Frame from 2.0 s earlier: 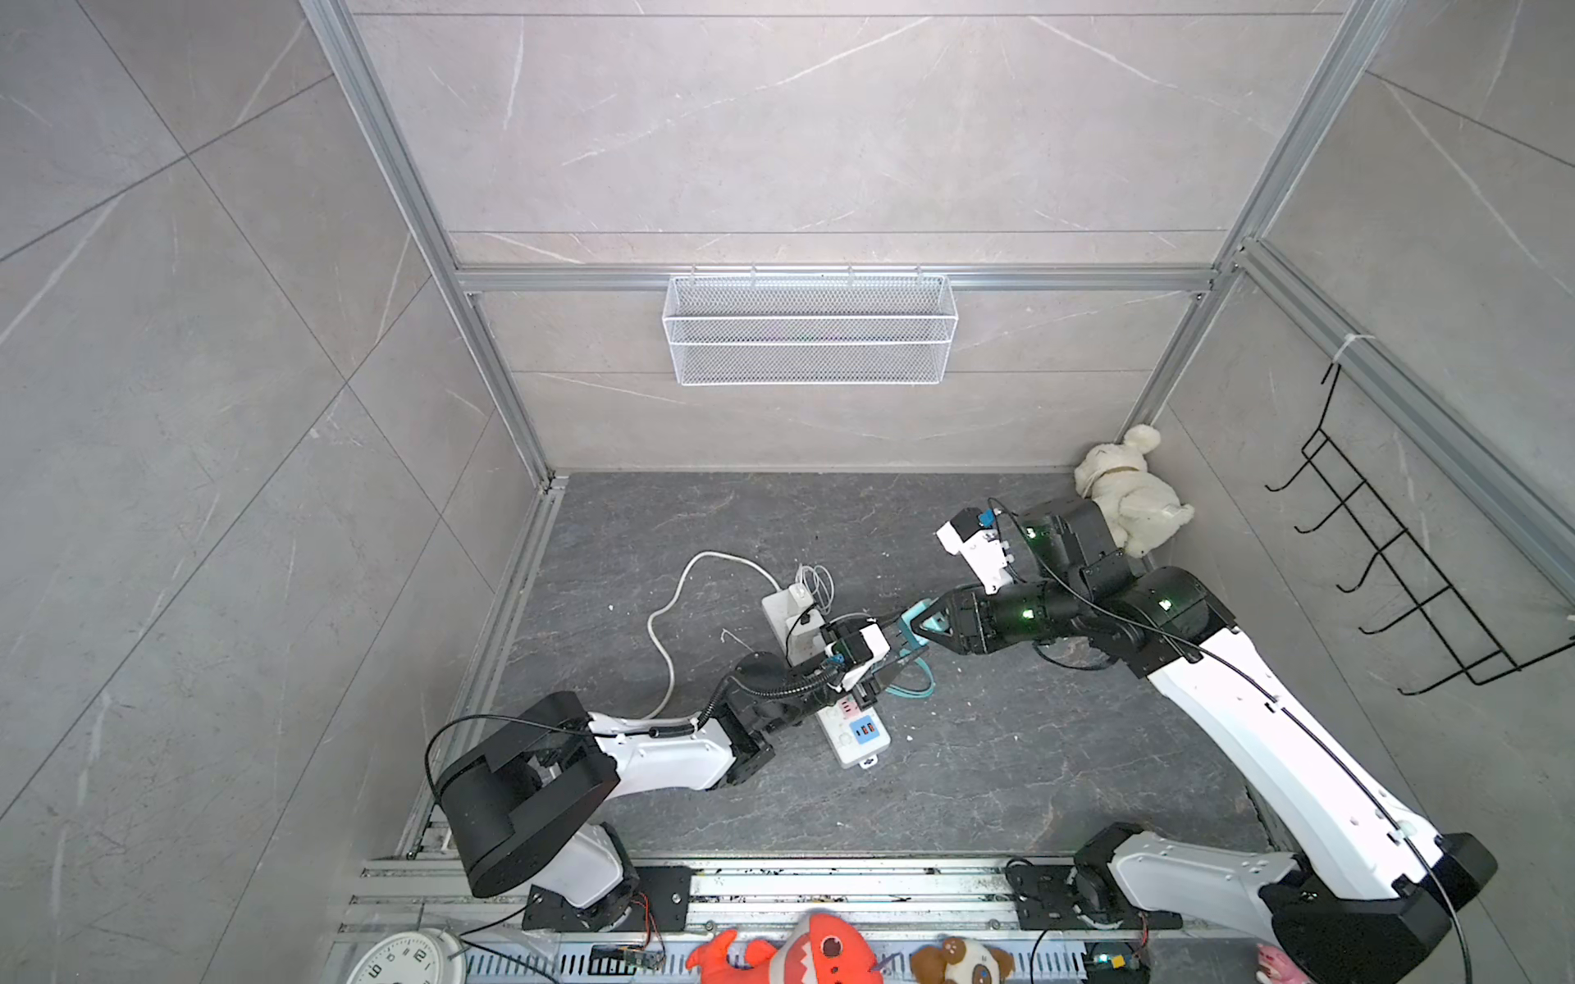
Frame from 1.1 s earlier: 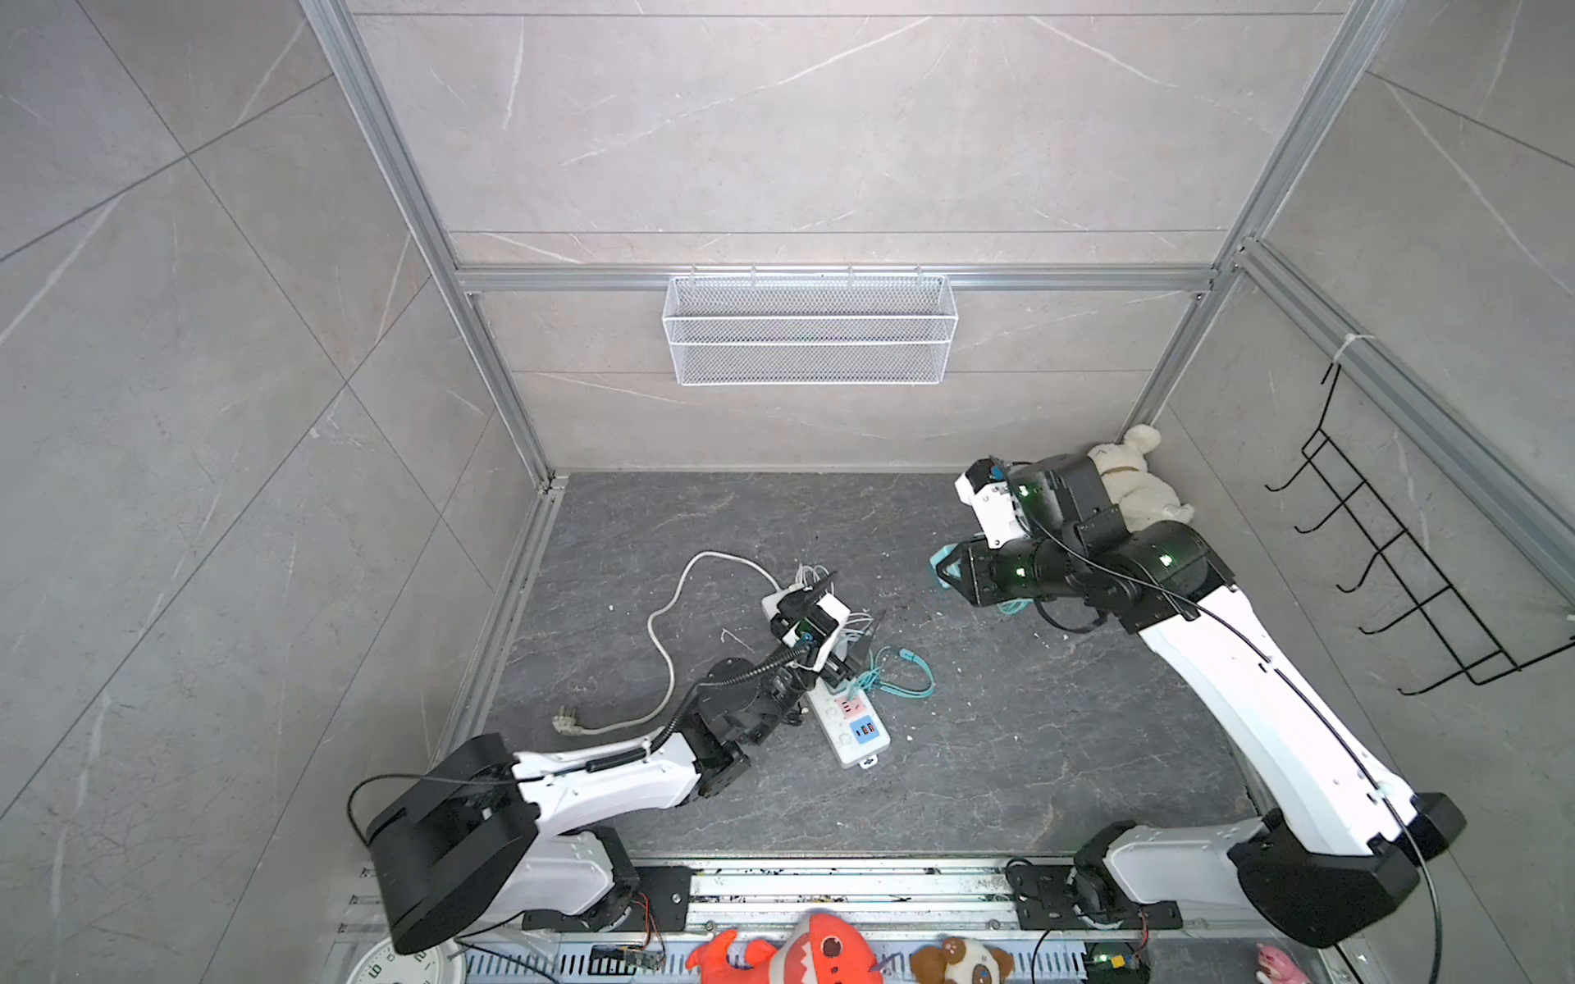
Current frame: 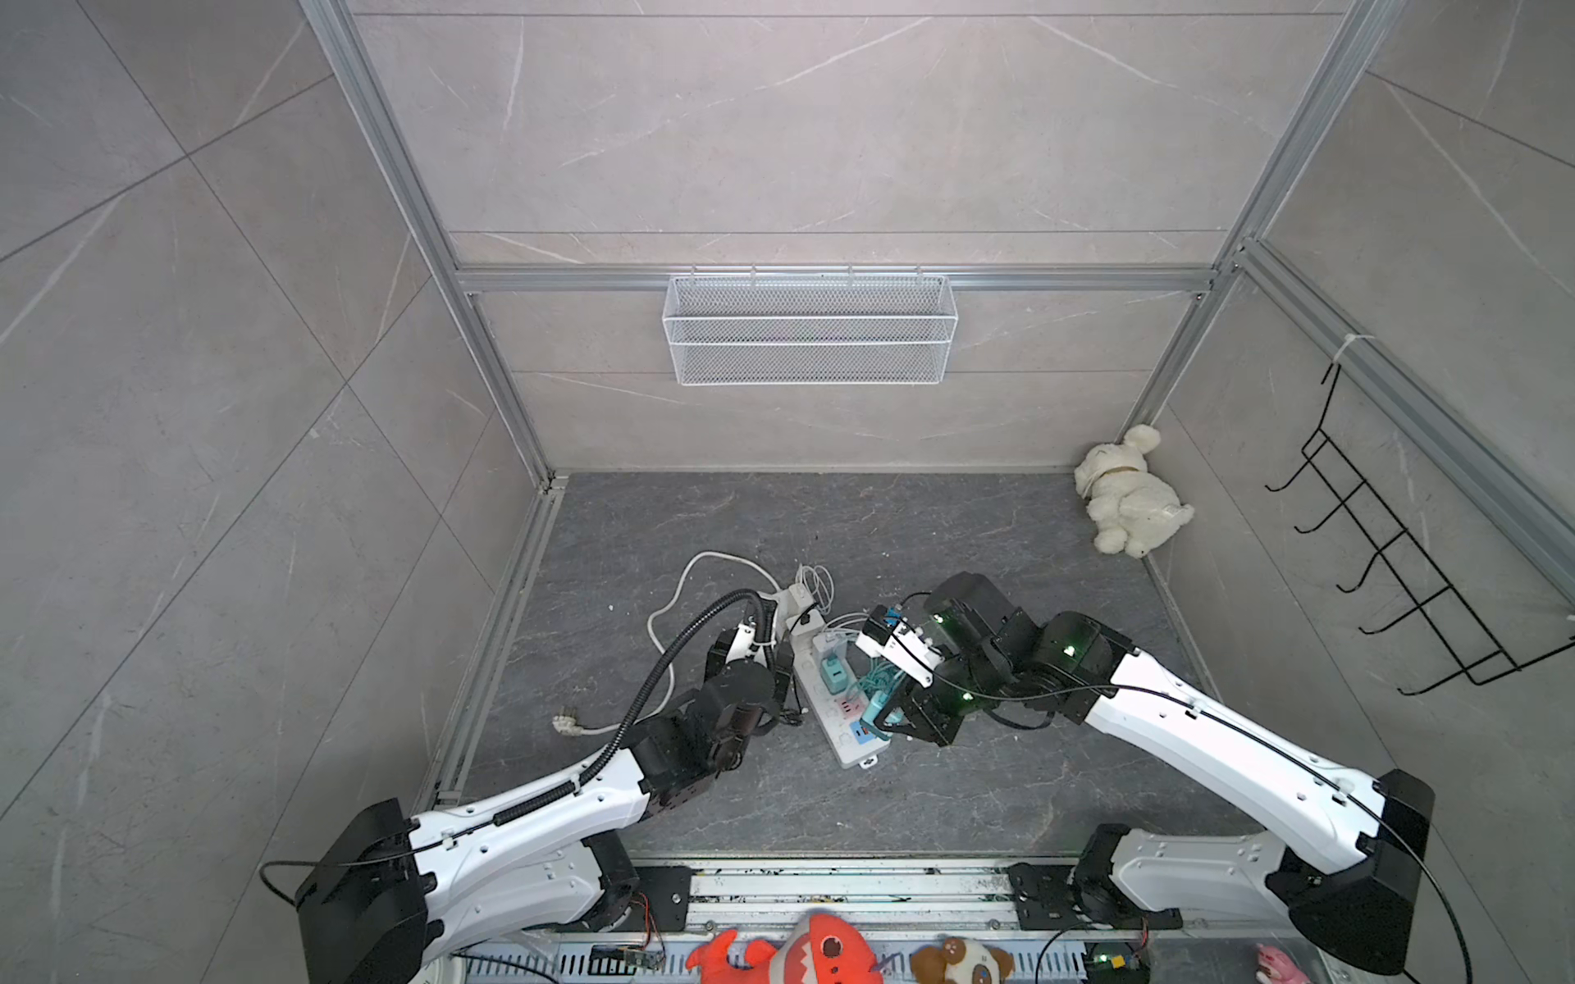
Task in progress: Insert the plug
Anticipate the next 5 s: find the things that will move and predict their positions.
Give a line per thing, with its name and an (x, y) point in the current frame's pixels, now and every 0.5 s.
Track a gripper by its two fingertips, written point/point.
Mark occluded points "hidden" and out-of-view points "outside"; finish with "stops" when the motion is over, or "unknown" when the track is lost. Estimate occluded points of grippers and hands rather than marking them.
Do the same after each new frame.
teal plug with cable: (881, 701) (911, 694) (952, 697) (979, 710) (992, 722) (1002, 720) (1007, 711) (1004, 710) (988, 710) (940, 689) (890, 680)
robot's left gripper: (752, 623)/(786, 633) (816, 674)/(834, 684) (870, 694)/(881, 702) (885, 689)/(895, 696) (897, 635)/(906, 640) (907, 641)/(916, 648) (867, 678)/(873, 683) (857, 662)/(863, 667) (876, 635)/(897, 649) (852, 651)/(882, 665) (776, 673)/(810, 681)
robot's right gripper: (879, 722)/(887, 709) (911, 713)/(923, 703) (950, 703)/(964, 695) (968, 723)/(983, 716) (981, 732)/(996, 725) (999, 725)/(1016, 720) (997, 718)/(1014, 713) (998, 718)/(1014, 714) (981, 723)/(997, 718) (929, 705)/(943, 699) (871, 692)/(884, 685)

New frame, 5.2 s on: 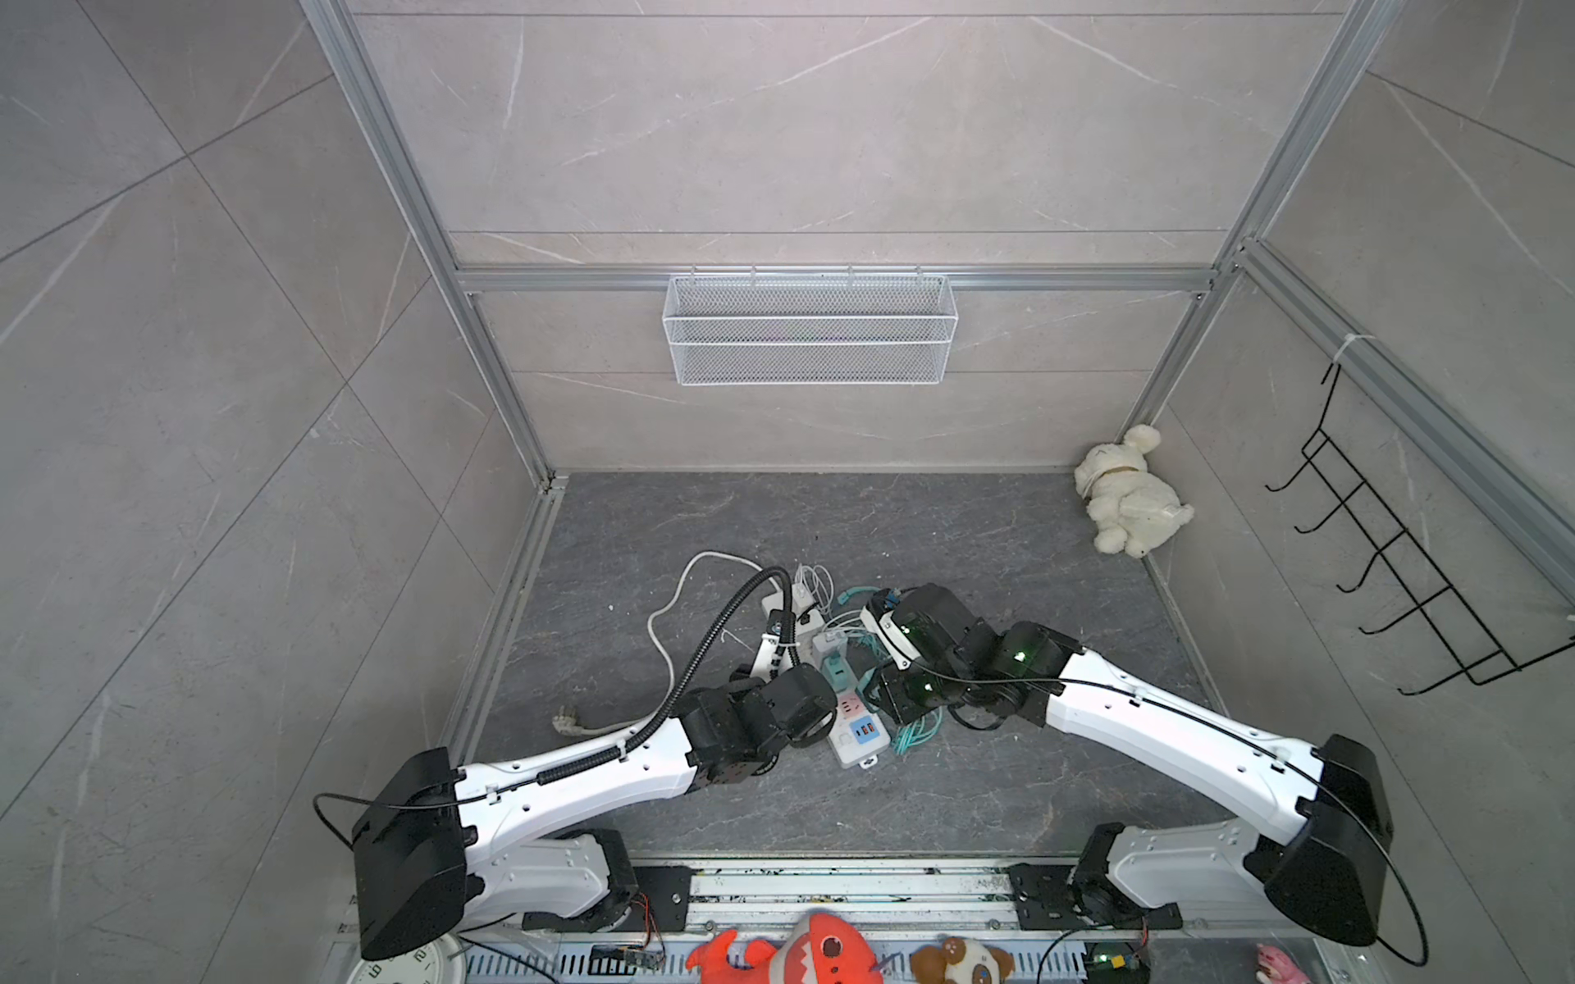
teal plug with cable: (874, 684) (917, 637) (898, 649) (881, 684) (859, 691) (853, 689) (847, 687) (844, 686) (844, 686) hidden hidden
robot's left gripper: (762, 672)/(797, 679) (748, 666)/(782, 670) (740, 662)/(773, 665) (733, 663)/(769, 665) (733, 665)/(769, 667) (719, 669)/(756, 668) (710, 670)/(748, 667) stops
robot's right gripper: (868, 694)/(882, 687) (927, 623)/(943, 620) (895, 665)/(910, 661) (879, 700)/(893, 694) (857, 705)/(870, 698) (851, 700)/(865, 693) stops

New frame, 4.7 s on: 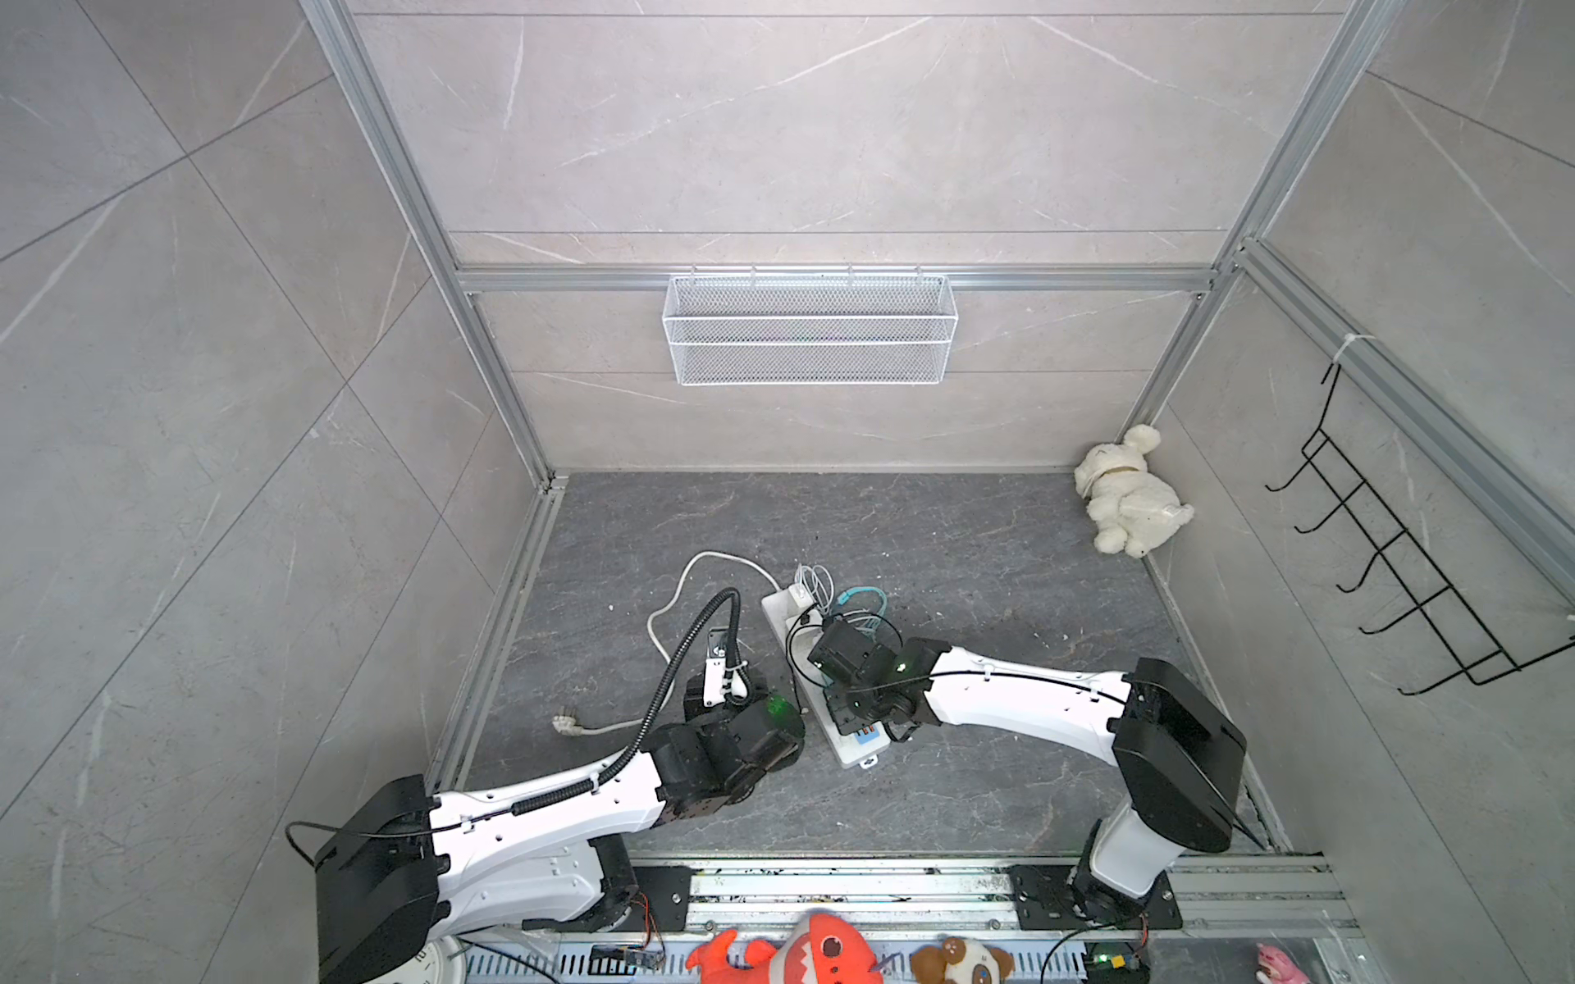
white power strip: (827, 676) (819, 660) (796, 618) (778, 592) stops
robot's left gripper: (709, 668)/(746, 665) (693, 665)/(734, 660) (681, 664)/(726, 657) (670, 666)/(716, 658) (669, 665)/(716, 658) (659, 633)/(713, 626) (615, 566)/(686, 558) (603, 597)/(668, 590) (577, 616)/(640, 604) (590, 624)/(652, 618) (594, 622)/(655, 617)
robot's right gripper: (842, 704)/(857, 698) (833, 690)/(848, 682) (808, 634)/(821, 627) (790, 610)/(803, 603) (785, 623)/(809, 610) (815, 644)/(848, 627) (910, 526)/(958, 519) (974, 568)/(1040, 569) (981, 585)/(1047, 587) (979, 602)/(1043, 600) (983, 605)/(1046, 603)

